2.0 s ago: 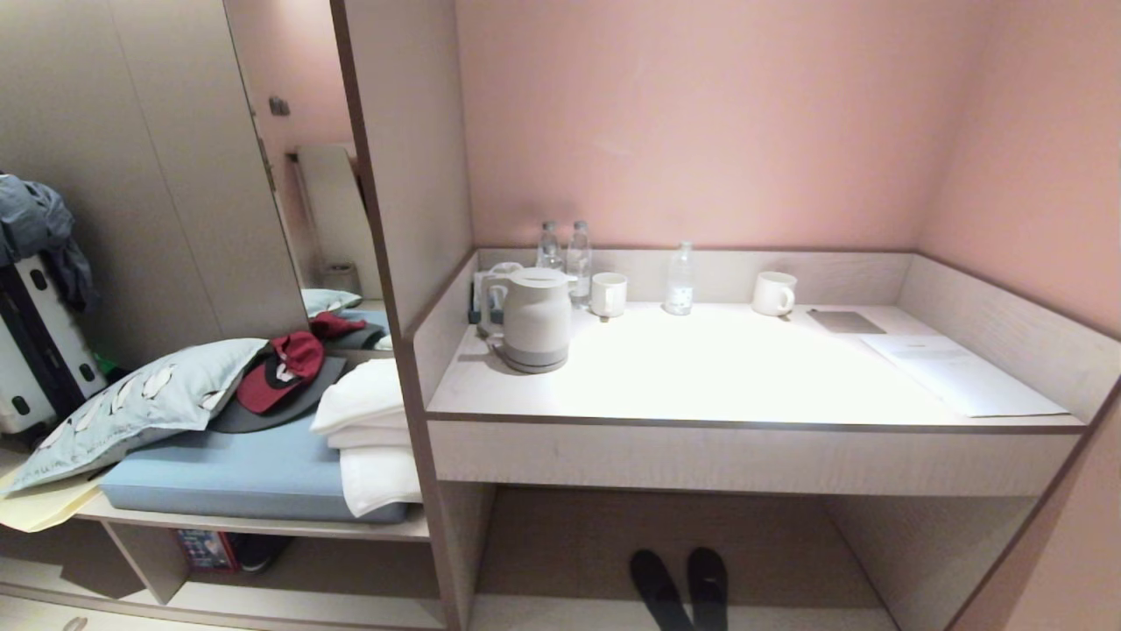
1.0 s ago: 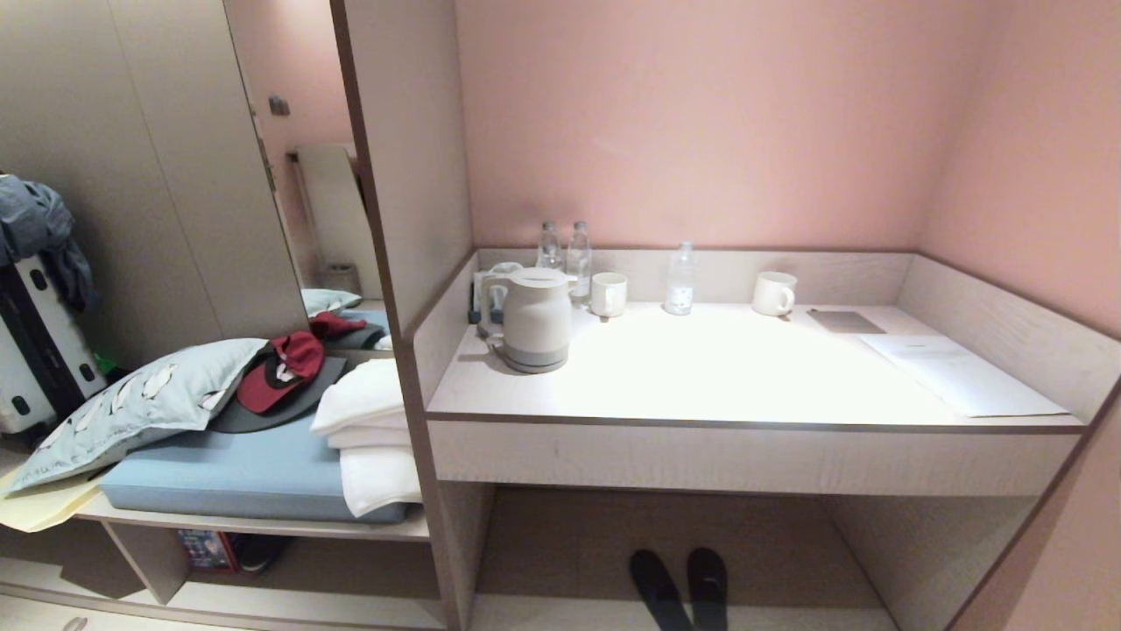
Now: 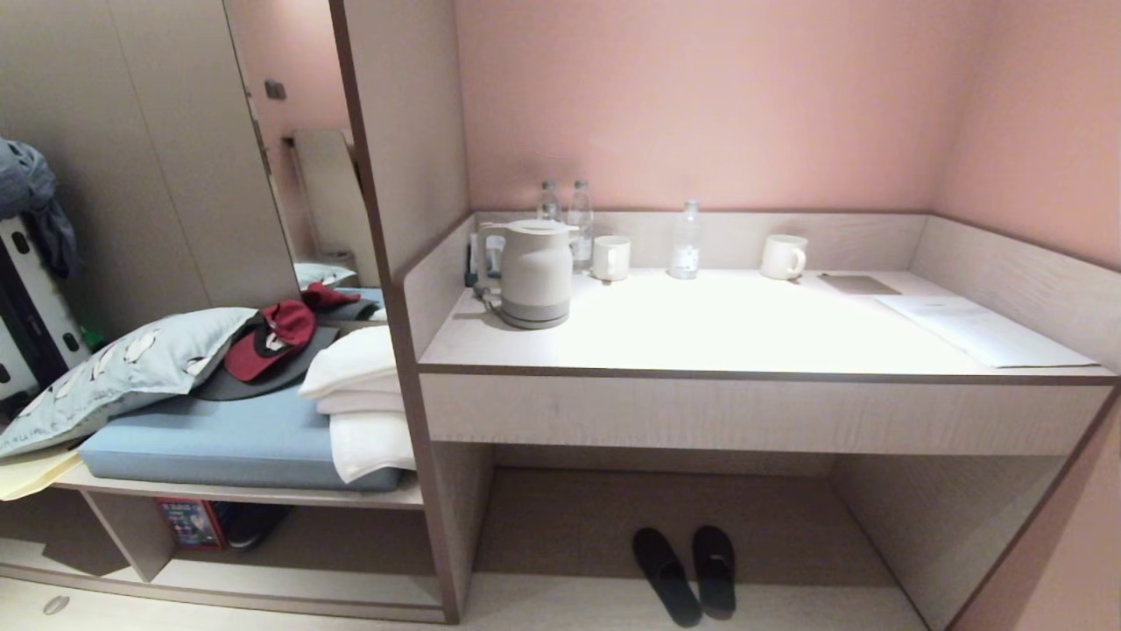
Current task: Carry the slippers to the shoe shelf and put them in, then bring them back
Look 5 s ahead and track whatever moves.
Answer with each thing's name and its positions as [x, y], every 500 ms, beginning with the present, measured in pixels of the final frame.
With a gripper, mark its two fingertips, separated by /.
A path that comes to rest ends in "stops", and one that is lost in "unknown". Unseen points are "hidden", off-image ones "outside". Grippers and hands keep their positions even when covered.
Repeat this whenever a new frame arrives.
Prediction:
dark slipper: [667, 577] [671, 558] [674, 539] [674, 535] [674, 534] [674, 526] [675, 496] [678, 467] [681, 439] [686, 412] [692, 384]
dark slipper: [715, 571] [720, 553] [725, 534] [725, 529] [725, 528] [727, 521] [729, 492] [733, 462] [738, 434] [745, 407] [754, 379]

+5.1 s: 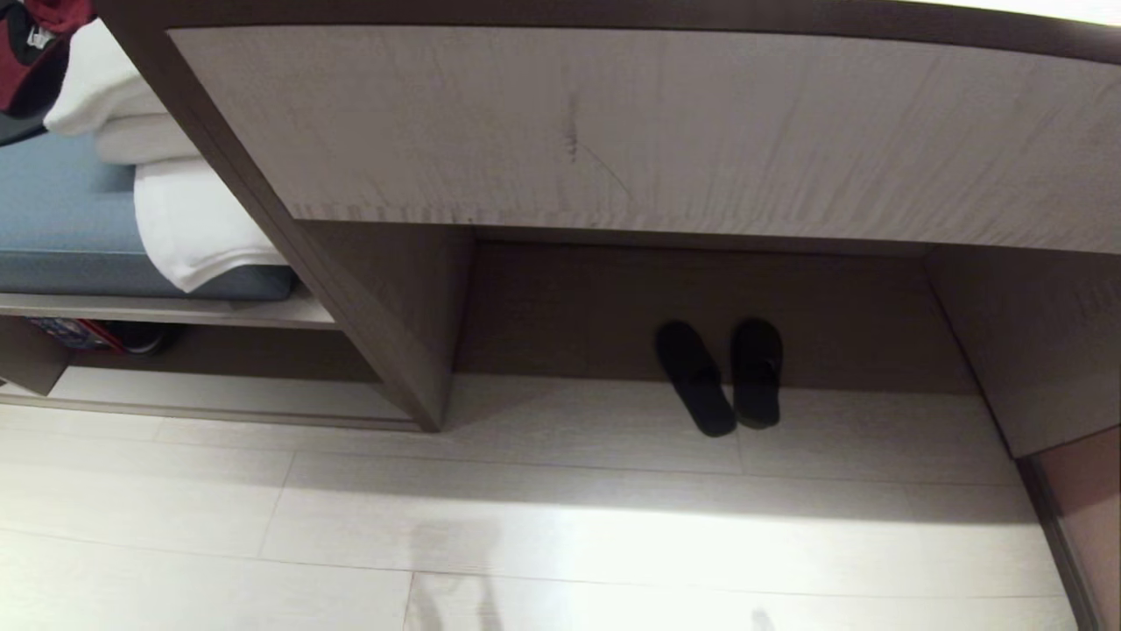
dark slipper: [694, 377] [702, 349] [713, 320] [729, 289] [745, 257] [768, 222] [797, 182] [841, 136] [856, 121] stops
dark slipper: [757, 372] [770, 344] [786, 315] [808, 284] [832, 252] [866, 217] [909, 179] [966, 133] [986, 117] stops

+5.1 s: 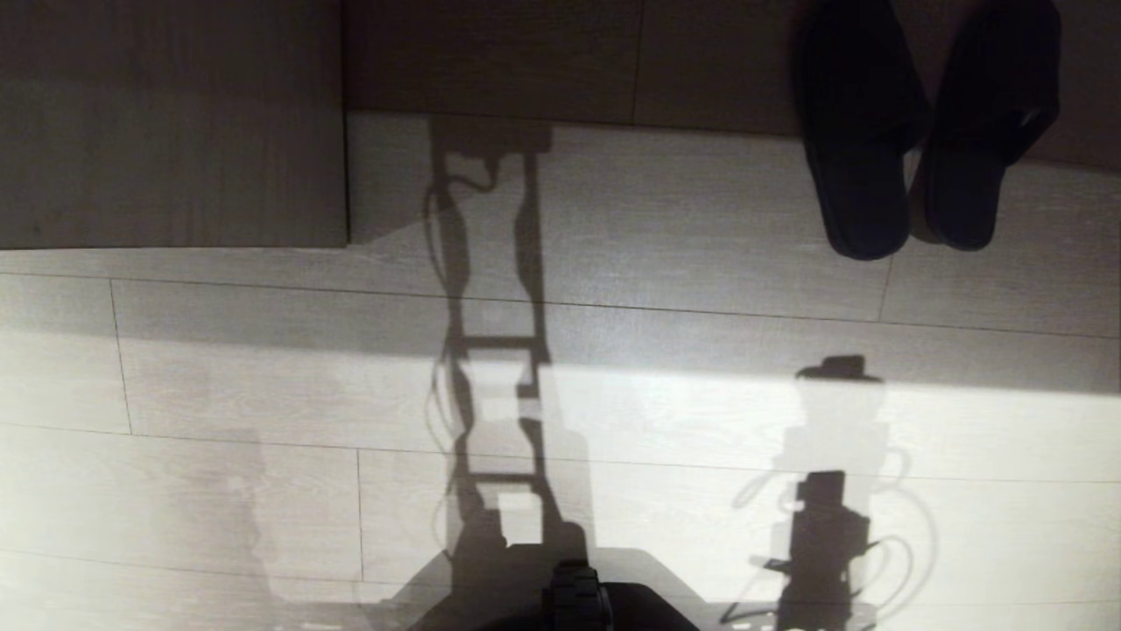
robot's right gripper: outside outside outside [1025, 345]/[1029, 345] [966, 264]/[970, 263] [919, 189]/[923, 187] [889, 190]/[921, 173] [880, 162]/[962, 124] [849, 172]/[942, 127] [844, 139]/[947, 91] [837, 121]/[942, 73]

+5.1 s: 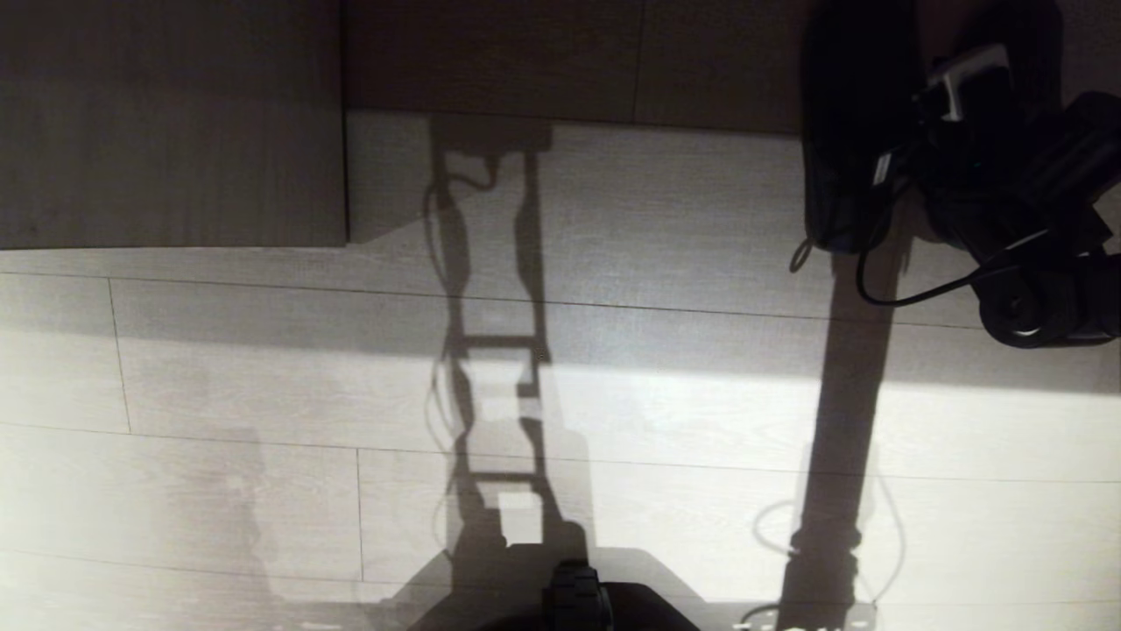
dark slipper: [858, 114] [880, 102] [900, 91] [909, 88] [919, 85] stops
robot's right gripper: [835, 119]/[938, 71] [858, 100]/[915, 75] [918, 70]/[921, 68] [945, 56]/[948, 56] [942, 60]/[945, 59] [941, 63]/[949, 61] [908, 73]/[984, 53] [904, 75]/[1010, 48] [932, 69]/[1059, 38] [972, 66]/[1107, 40] [1047, 84]/[1060, 82]

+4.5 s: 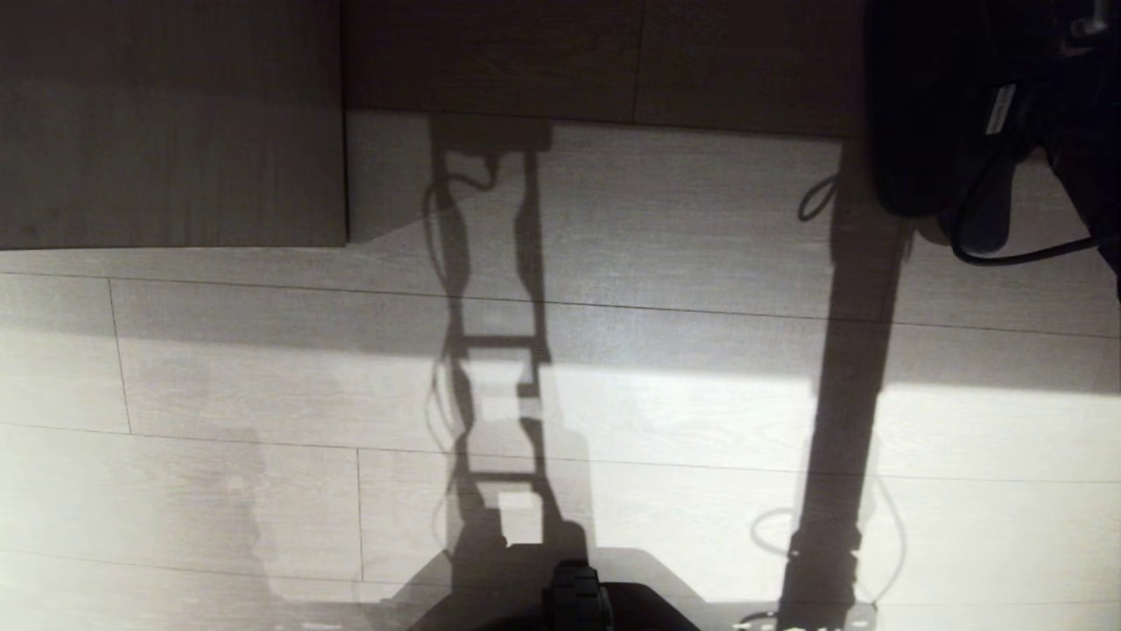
robot's right gripper: [971, 64]/[1109, 37] [1038, 84]/[1061, 81] [1095, 131]/[1099, 131] [1045, 173]/[1048, 174] [999, 137]/[1054, 159] [979, 121]/[1062, 154] [970, 87]/[1061, 127] [932, 90]/[1023, 129] [923, 80]/[1013, 118] [918, 60]/[1007, 98] [918, 48]/[1008, 83]

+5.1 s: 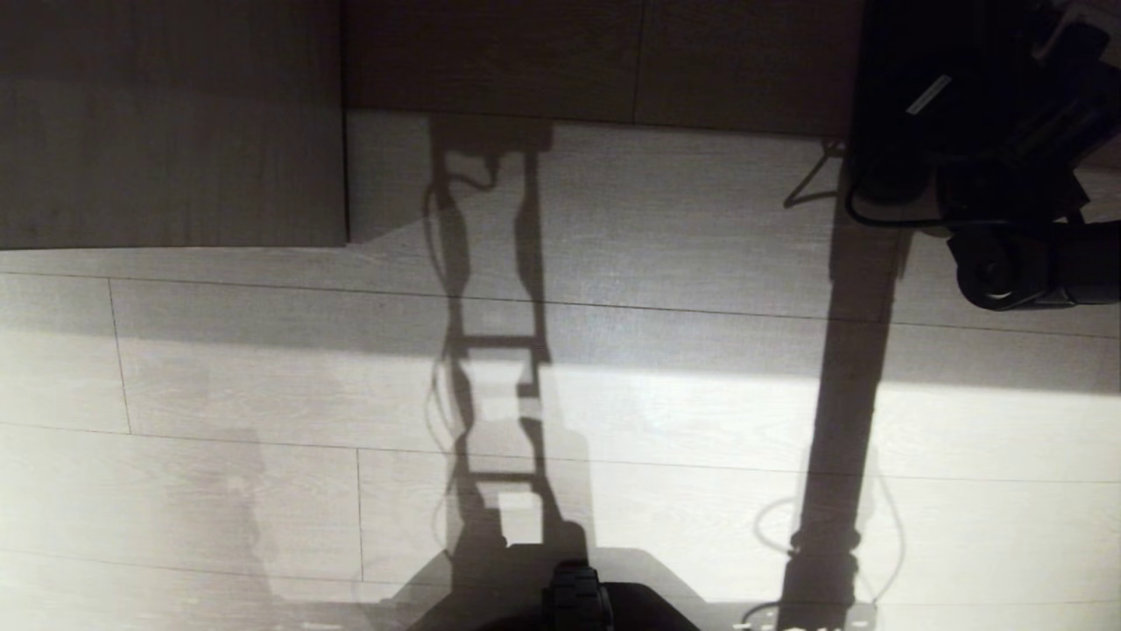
dark slipper: [913, 72] [913, 72] [913, 72] [914, 67] [940, 70] [968, 74] [1007, 167] [1057, 338] [1088, 523] [1061, 603] [1050, 620]
dark slipper: [995, 105] [995, 105] [995, 105] [992, 99] [1025, 101] [1060, 104] hidden hidden hidden [1119, 624] [1119, 629]
robot's right gripper: [921, 46]/[1011, 81] [924, 49]/[1015, 81] [933, 54]/[1005, 80] [971, 63]/[974, 64] [987, 50]/[990, 52] [1036, 48]/[1039, 49] [1110, 117]/[1114, 118] outside outside outside outside

